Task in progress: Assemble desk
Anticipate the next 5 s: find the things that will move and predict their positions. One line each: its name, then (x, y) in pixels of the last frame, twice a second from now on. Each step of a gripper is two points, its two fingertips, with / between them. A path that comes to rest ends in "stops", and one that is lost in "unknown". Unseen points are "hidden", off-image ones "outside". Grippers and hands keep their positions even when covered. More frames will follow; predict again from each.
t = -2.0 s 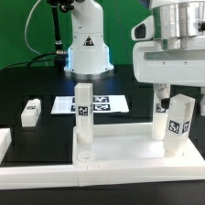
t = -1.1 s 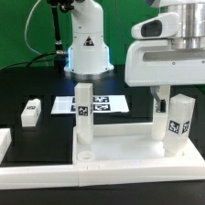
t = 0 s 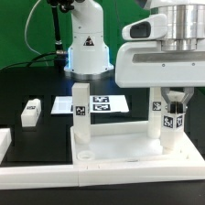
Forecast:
white desk top: (126, 144) (126, 143) (125, 143) (125, 143) (125, 143) (124, 141) (123, 140) stops
white desk leg: (173, 121) (173, 120) (173, 120) (173, 120) (173, 120) (171, 117) (169, 114) (168, 115) stops
white desk leg: (82, 112) (81, 112) (80, 112) (80, 112) (80, 112) (80, 110) (79, 108) (79, 108) (79, 108) (79, 108) (81, 106)
white desk leg: (157, 108) (156, 108) (155, 107) (155, 107) (155, 107) (152, 105) (151, 103) (151, 103) (151, 103) (151, 103) (153, 103)
gripper: (175, 112)/(177, 112) (178, 113)/(178, 113) (174, 96)/(198, 94) (164, 101)/(192, 95) (171, 107)/(198, 100) (180, 104)/(185, 104) (182, 104)/(182, 104) (178, 90)/(183, 88) (163, 95)/(185, 87) (153, 99)/(176, 92) (158, 97)/(171, 95)

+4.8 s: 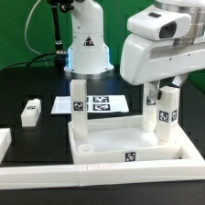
white desk top: (123, 140) (121, 138) (117, 138) (114, 138) (114, 138) (113, 140) (114, 141) (114, 141) (114, 141) (115, 141) (116, 141)
white desk leg: (168, 115) (165, 117) (157, 120) (148, 127) (150, 126) (153, 125) (156, 125) (156, 125) (156, 125) (157, 125) (158, 126)
white desk leg: (79, 108) (84, 103) (87, 100) (89, 100) (90, 99) (85, 102) (83, 104) stops
white desk leg: (151, 103) (156, 104) (158, 106) (159, 109) (159, 108) (157, 108) (156, 108) (156, 108) (156, 108) (157, 109) (158, 109)
gripper: (157, 98)/(172, 93) (158, 96)/(172, 95) (151, 100)/(167, 101) (141, 105)/(156, 108) (154, 103)/(165, 110) (150, 101)/(167, 114) (132, 98)/(167, 104) (135, 100)/(172, 99) (132, 108)/(168, 102) (142, 111)/(175, 104) (151, 108)/(166, 107)

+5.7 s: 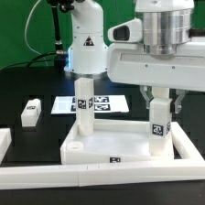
white desk top: (118, 142) (120, 143) (121, 143) (122, 144) (122, 144) (122, 144) (122, 144) (123, 144) (125, 144) (124, 143) (121, 143)
white desk leg: (160, 127) (164, 127) (167, 127) (169, 127) (169, 127) (168, 127) (166, 127) (167, 127) (172, 128) (170, 127) (166, 127)
white desk leg: (85, 106) (84, 107) (84, 108) (84, 109) (84, 109) (84, 109) (84, 109) (84, 110) (84, 110) (85, 109) (84, 108)
gripper: (155, 108)/(171, 111) (162, 109)/(173, 113) (172, 109)/(179, 114) (163, 105)/(197, 110) (153, 109)/(192, 108) (150, 114)/(181, 111) (157, 112)/(174, 112) (158, 111)/(171, 115) (168, 109)/(173, 114) (169, 108)/(170, 113) (166, 109)/(163, 114)

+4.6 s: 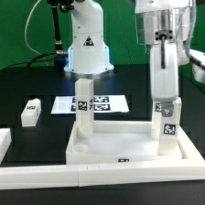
white desk top: (123, 143) (120, 143) (119, 143) stops
white desk leg: (169, 127) (165, 127) (163, 127) (163, 127) (163, 127) (163, 127) (163, 127) (163, 127) (162, 127) (161, 127) (161, 125)
gripper: (168, 109)/(167, 114) (165, 109)/(163, 114) (150, 87)/(148, 93) (142, 83)/(140, 87) (119, 77)/(121, 80) (71, 73)/(86, 71) (44, 85)/(70, 84) (21, 102)/(50, 102) (16, 109)/(47, 107) (16, 109)/(47, 107) (13, 109)/(44, 107)

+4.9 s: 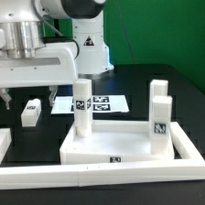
white desk leg: (31, 113) (31, 113) (31, 113) (31, 113) (31, 113) (31, 113) (30, 113) (28, 108) (27, 101) (25, 86) (38, 79)
gripper: (15, 108)/(46, 107) (15, 112)/(45, 110) (6, 106)/(35, 101) (8, 108)/(36, 106) (10, 111)/(37, 110) (14, 115)/(40, 115) (21, 115)/(32, 115) (21, 114)/(33, 114) (19, 96)/(31, 96) (18, 83)/(31, 82) (18, 86)/(31, 86)

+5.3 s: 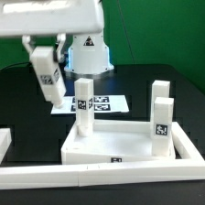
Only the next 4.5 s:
white desk top: (119, 142) (119, 142) (119, 142) (119, 142) (119, 142) (119, 142) (116, 142) (112, 142) stops
white desk leg: (162, 127) (162, 127) (162, 127) (162, 127) (162, 127) (162, 127) (159, 127) (155, 127) stops
white desk leg: (49, 76) (57, 85) (65, 94) (72, 104) (74, 111) (75, 115) (73, 118) (69, 120) stops
white desk leg: (85, 107) (85, 107) (85, 107) (85, 107) (85, 107) (85, 107) (84, 106) (80, 106) stops
white desk leg: (160, 110) (160, 110) (160, 110) (160, 110) (160, 110) (160, 110) (159, 110) (155, 110) stops
gripper: (41, 60)/(57, 59) (45, 53)/(61, 53) (56, 68)/(72, 69) (66, 87)/(82, 89) (69, 96)/(84, 97) (68, 98)/(83, 99) (68, 101)/(84, 103) (64, 102)/(79, 104) (55, 101)/(89, 105) (55, 101)/(89, 105)

